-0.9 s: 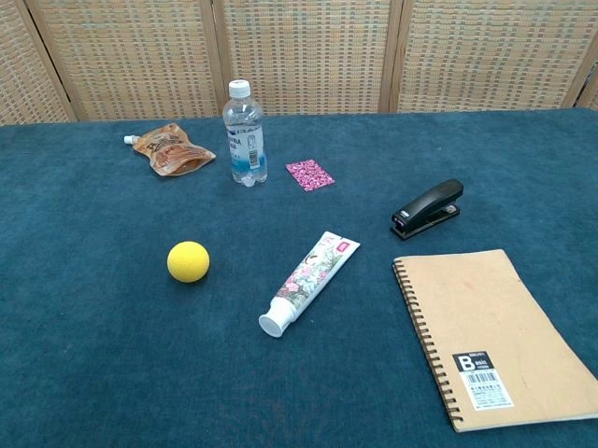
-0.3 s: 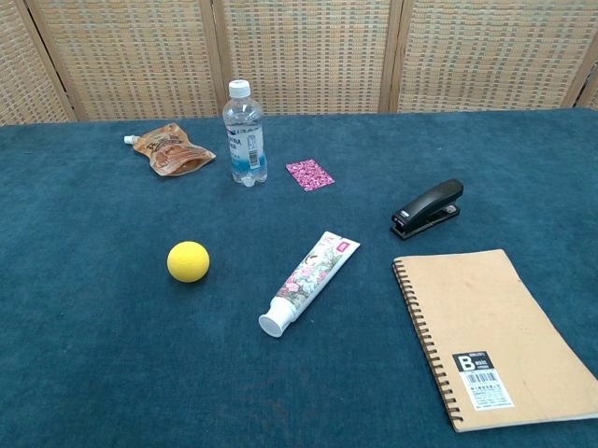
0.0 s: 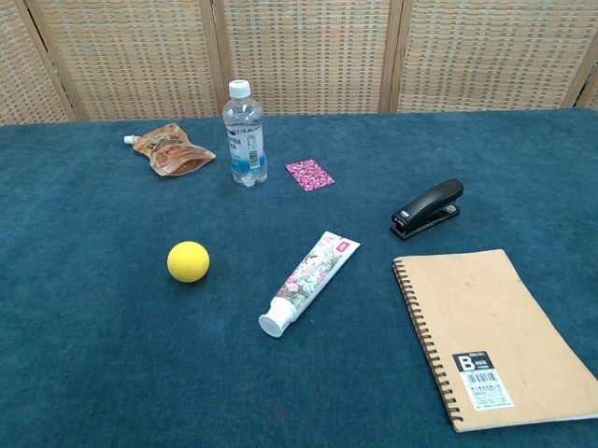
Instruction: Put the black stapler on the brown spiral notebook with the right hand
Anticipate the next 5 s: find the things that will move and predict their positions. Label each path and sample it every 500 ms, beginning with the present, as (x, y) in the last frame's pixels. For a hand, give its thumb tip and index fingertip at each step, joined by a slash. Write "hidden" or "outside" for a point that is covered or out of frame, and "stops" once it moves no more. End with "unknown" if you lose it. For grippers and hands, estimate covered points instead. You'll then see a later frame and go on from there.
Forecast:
black stapler: (427, 209) (427, 209) (427, 209) (427, 209) (427, 209) (429, 212) (432, 217) (435, 214) (462, 223) (468, 281) (454, 304)
silver five-fingered robot hand: outside outside (544, 217)/(499, 131) (476, 219)/(436, 146) (448, 229)/(413, 171) (443, 238)/(419, 198) (435, 237)/(428, 208) (438, 231)/(436, 202) (464, 240)/(464, 209) (479, 296)/(470, 265) (468, 316)/(451, 289)

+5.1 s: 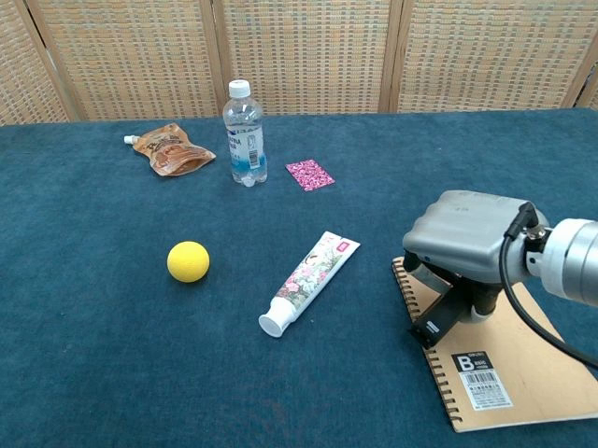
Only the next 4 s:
black stapler: (450, 306) (461, 310) (456, 315) (466, 300) (475, 298) stops
silver five-fingered robot hand: (464, 318)/(447, 291) (477, 318)/(458, 293) (475, 318)/(453, 299) (492, 297)/(453, 277) (511, 294)/(447, 269) (538, 261)/(454, 229) (568, 207)/(495, 161) (596, 191)/(546, 131) outside

